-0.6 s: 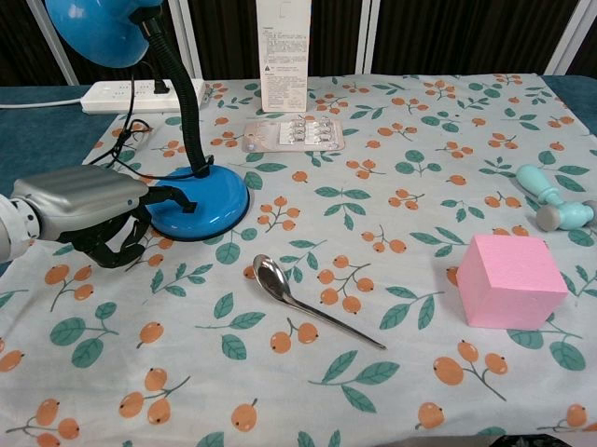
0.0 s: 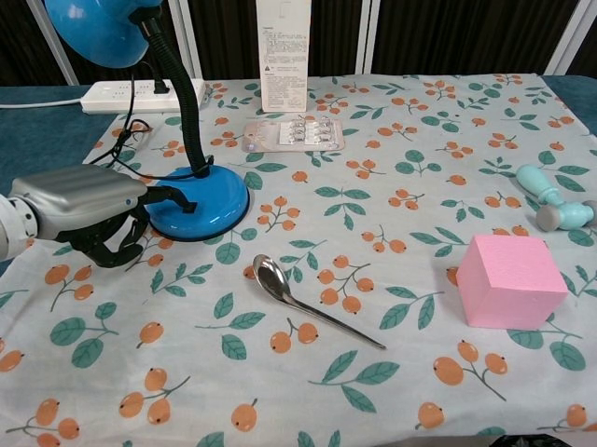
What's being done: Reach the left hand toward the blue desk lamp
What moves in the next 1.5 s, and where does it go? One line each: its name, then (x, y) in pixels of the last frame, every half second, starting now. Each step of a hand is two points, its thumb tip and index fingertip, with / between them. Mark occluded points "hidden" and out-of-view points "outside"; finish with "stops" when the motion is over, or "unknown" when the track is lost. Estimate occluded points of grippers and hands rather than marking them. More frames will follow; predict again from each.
left robot hand: (141, 248)/(190, 207) (143, 249)/(191, 207) (142, 251)/(190, 209) (124, 224)/(172, 165)

